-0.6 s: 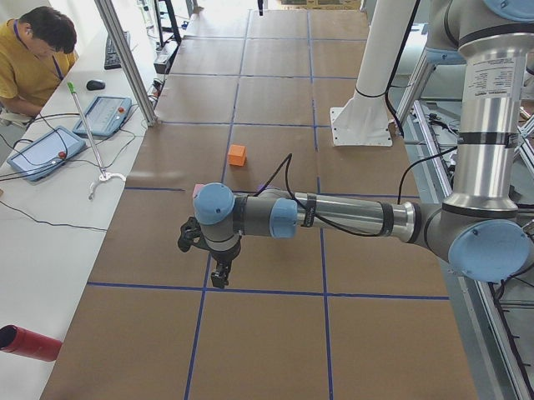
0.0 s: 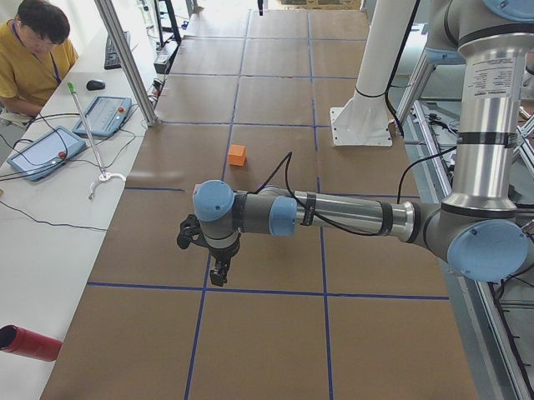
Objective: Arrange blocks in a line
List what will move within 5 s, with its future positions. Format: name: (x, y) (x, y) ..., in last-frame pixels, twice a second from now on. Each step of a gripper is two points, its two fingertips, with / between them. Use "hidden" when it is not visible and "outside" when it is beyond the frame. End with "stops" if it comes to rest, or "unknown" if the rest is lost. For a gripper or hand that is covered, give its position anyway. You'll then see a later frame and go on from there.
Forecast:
orange block: (237, 155) (237, 155) (237, 155) (237, 155) (237, 155) (237, 155) (237, 155) (234, 165) (231, 179) (233, 192) (235, 197)
left gripper: (217, 285)/(222, 275) (220, 237)/(224, 227) (222, 188)/(226, 180) (226, 152)/(228, 144) (230, 155)/(232, 145) (233, 158)/(235, 148) (237, 161)/(238, 151) (236, 172)/(237, 161) (233, 185)/(234, 175) (235, 198)/(236, 187) (221, 205)/(223, 195)

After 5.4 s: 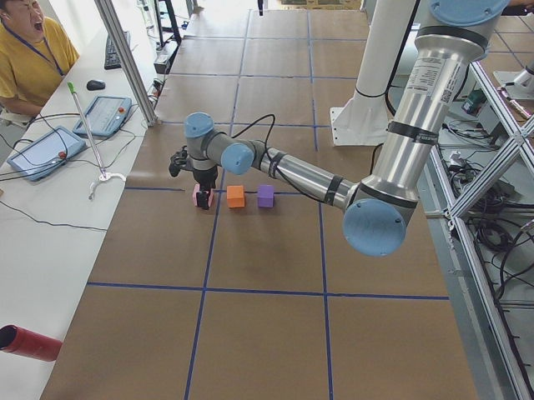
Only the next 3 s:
left gripper: (203, 209)/(206, 198) (203, 268)/(207, 257) (205, 307)/(210, 296) (210, 308)/(214, 296) stops

